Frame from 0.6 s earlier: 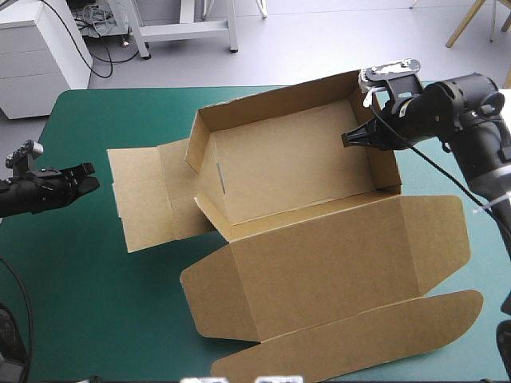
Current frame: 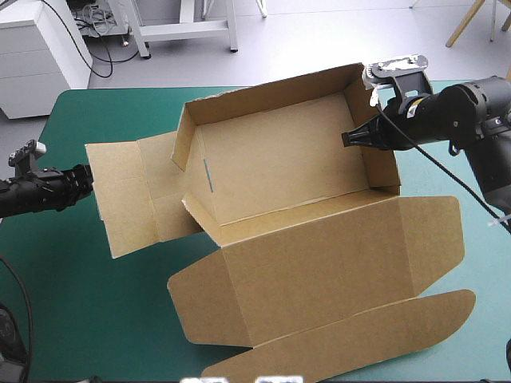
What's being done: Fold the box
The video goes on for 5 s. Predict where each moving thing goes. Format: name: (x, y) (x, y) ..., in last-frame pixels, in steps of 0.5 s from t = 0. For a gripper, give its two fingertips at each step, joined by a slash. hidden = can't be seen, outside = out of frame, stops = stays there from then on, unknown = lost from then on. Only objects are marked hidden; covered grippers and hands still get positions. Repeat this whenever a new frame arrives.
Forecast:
brown cardboard box: (295, 226) (292, 222) (290, 219) (289, 216) (290, 214) (281, 215) (272, 220) (271, 228) (272, 238) (282, 256) (283, 265)
left gripper: (101, 184)/(97, 171) (132, 177)/(122, 166) (162, 170)/(147, 160) (185, 164)/(169, 156) (198, 161)/(185, 152) (208, 156)/(195, 151) (209, 156)/(182, 156) (206, 159)/(181, 160) (202, 162)/(187, 162) (213, 178)/(204, 178) (218, 185)/(209, 185)
right gripper: (361, 142)/(374, 140) (352, 137)/(364, 135) (343, 132)/(355, 130) (338, 128)/(349, 126) (339, 126)/(351, 125) (332, 131)/(344, 129) (321, 137)/(332, 136) (324, 146)/(335, 145) (332, 155)/(342, 155) (339, 171)/(349, 171) (339, 183)/(349, 182)

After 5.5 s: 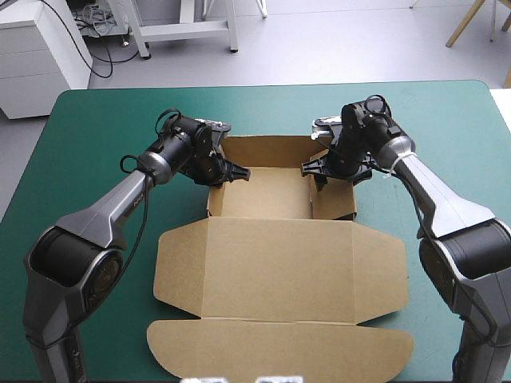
brown cardboard box: (280, 266) (287, 263) (287, 263) (287, 263) (287, 263) (287, 263) (313, 249) (422, 198) (447, 207) stops
left gripper: (222, 186)/(212, 185) (233, 188)/(189, 181) (239, 119)/(194, 122) (191, 122)/(139, 117) (148, 193)/(85, 189) (136, 238)/(76, 230) (135, 244)/(79, 235) (118, 240)/(96, 237) (108, 238)/(103, 237) (106, 239)/(101, 238) (79, 269)/(75, 264)
right gripper: (320, 190)/(358, 184) (317, 185)/(358, 179) (342, 141)/(385, 136) (347, 155)/(391, 150) (327, 173)/(371, 166) (322, 191)/(360, 185) (360, 175)/(369, 173) (488, 144)/(498, 144) outside (497, 128)/(509, 140) (382, 164)/(418, 161)

